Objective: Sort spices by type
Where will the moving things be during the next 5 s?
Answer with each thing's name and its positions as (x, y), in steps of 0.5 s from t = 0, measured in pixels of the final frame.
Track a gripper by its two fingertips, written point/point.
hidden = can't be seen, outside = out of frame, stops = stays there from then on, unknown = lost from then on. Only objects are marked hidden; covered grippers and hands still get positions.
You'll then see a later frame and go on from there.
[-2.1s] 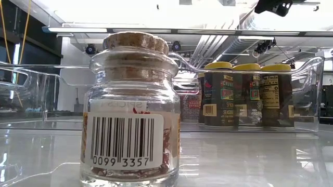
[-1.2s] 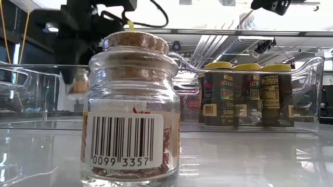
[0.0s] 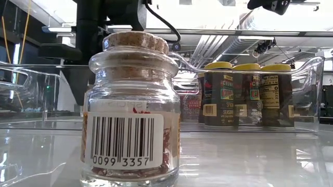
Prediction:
robot's left gripper: (95, 103)/(82, 105) (97, 102)/(79, 105) (92, 94)/(73, 96) (112, 60)/(101, 58) (136, 52)/(131, 44) (132, 77)/(128, 72) (140, 88)/(140, 88) (135, 97)/(135, 97) (135, 107)/(135, 107) (135, 104)/(135, 104) (106, 99)/(106, 99)

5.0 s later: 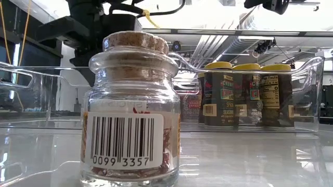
corked glass saffron jar: (131, 111) (131, 111) (131, 111) (131, 111) (131, 111) (131, 111) (131, 111) (131, 111) (74, 108) (53, 109) (43, 110)
robot's left gripper: (106, 100)/(106, 100) (108, 107)/(108, 107) (115, 106)/(115, 106) (117, 95)/(117, 95) (78, 28)/(78, 28) outside outside outside outside outside outside
robot's right gripper: (244, 15)/(244, 15) (243, 14)/(243, 14) (242, 13)/(242, 13) (242, 12)/(242, 12) outside outside outside (187, 84)/(187, 84) (98, 90)/(98, 90) (63, 61)/(63, 61) (173, 23)/(173, 23)

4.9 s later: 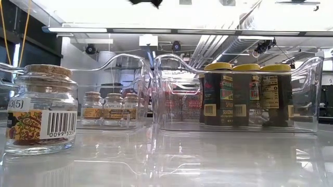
corked glass saffron jar: (43, 110) (43, 110) (43, 110) (43, 110) (43, 110) (38, 110) (43, 99) (56, 79) (69, 59) (69, 80) (69, 97)
robot's left gripper: outside outside outside (87, 52)/(7, 13) (77, 87)/(0, 74) (74, 107)/outside (64, 123)/(7, 125) (96, 15)/(76, 1) (95, 48)/(87, 45) (72, 88)/(60, 87) (79, 96)/(62, 97)
robot's right gripper: (123, 17)/(123, 17) (256, 34)/(256, 34) outside outside outside outside outside outside outside (325, 26)/(325, 26) (308, 27)/(308, 27)

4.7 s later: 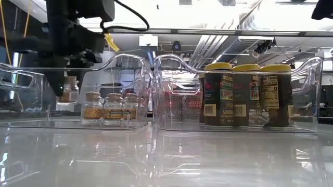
corked glass saffron jar: (67, 93) (69, 100) (72, 107) stops
corked glass saffron jar: hidden hidden hidden hidden hidden hidden hidden hidden (319, 113) (284, 113) (171, 111)
clear plastic bin: (237, 96) (237, 96) (237, 96) (237, 96) (237, 96) (237, 96) (237, 96) (237, 96) (237, 96) (236, 96) (224, 98)
dark seasoning jar with yellow lid: (220, 95) (220, 95) (220, 95) (220, 95) (220, 95) (220, 95) (220, 95) (220, 95) (220, 95) (218, 95) (209, 96)
dark seasoning jar with yellow lid: (248, 95) (248, 95) (248, 95) (248, 95) (248, 95) (248, 95) (248, 95) (248, 95) (248, 95) (246, 95) (235, 97)
dark seasoning jar with yellow lid: (277, 96) (277, 96) (277, 96) (277, 96) (277, 96) (277, 96) (277, 96) (277, 96) (277, 96) hidden (255, 98)
robot's left gripper: (75, 94)/(62, 95) (80, 95)/(63, 97) (84, 73)/(67, 71) (105, 23)/(93, 16) (128, 16)/(129, 4) (138, 14)/(143, 4) (135, 19)/(141, 13) (134, 20)/(140, 16) (132, 29)/(136, 26) (131, 29)/(135, 28) (130, 31)/(134, 30)
robot's right gripper: (314, 28)/(314, 28) (305, 25)/(305, 25) (327, 18)/(327, 18) (236, 21)/(236, 21) (258, 83)/(258, 83) (256, 104)/(256, 104) (256, 109)/(256, 109) (288, 111)/(288, 111) outside outside (150, 118)/(150, 118)

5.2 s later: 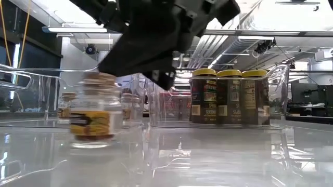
corked glass saffron jar: (96, 110) (105, 110) (113, 110) (121, 111) (121, 111) (123, 111) (136, 110) (132, 37) (109, 30) (98, 76) (102, 97)
robot's left gripper: (128, 33)/(132, 34) (127, 34)/(131, 34) (132, 21)/(133, 16) outside (140, 46)/(99, 29) (152, 83)/(114, 75) (156, 117)/(128, 119) (150, 30)/(140, 19) (100, 30)/(95, 25) (109, 79)/(103, 79) (114, 99)/(105, 102)
robot's right gripper: (102, 98)/(102, 98) (102, 60)/(102, 60) (185, 62)/(185, 62) (262, 38)/(262, 38) (269, 8)/(269, 8) (265, 30)/(265, 30) (265, 30)/(265, 30) (264, 30)/(264, 30) (255, 30)/(255, 30) (243, 32)/(243, 32) (241, 32)/(241, 32)

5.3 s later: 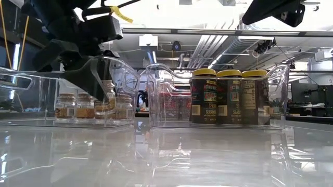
corked glass saffron jar: (105, 100) (117, 97) (117, 108) stops
robot's left gripper: (116, 97)/(107, 101) (126, 93)/(119, 96) (128, 94)/(120, 97) (136, 80)/(126, 84) (112, 62)/(99, 61) (123, 39)/(120, 33) (136, 27)/(144, 17) (136, 24)/(144, 15) (135, 24)/(143, 16) (132, 28)/(140, 21) (125, 21)/(131, 19)
robot's right gripper: (241, 32)/(241, 32) (240, 31)/(240, 31) (238, 28)/(238, 28) (238, 27)/(238, 27) (207, 4)/(207, 4) (228, 66)/(228, 66) (245, 94)/(245, 94) (241, 106)/(241, 106) (242, 112)/(242, 112) (267, 108)/(267, 108) (277, 109)/(277, 109)

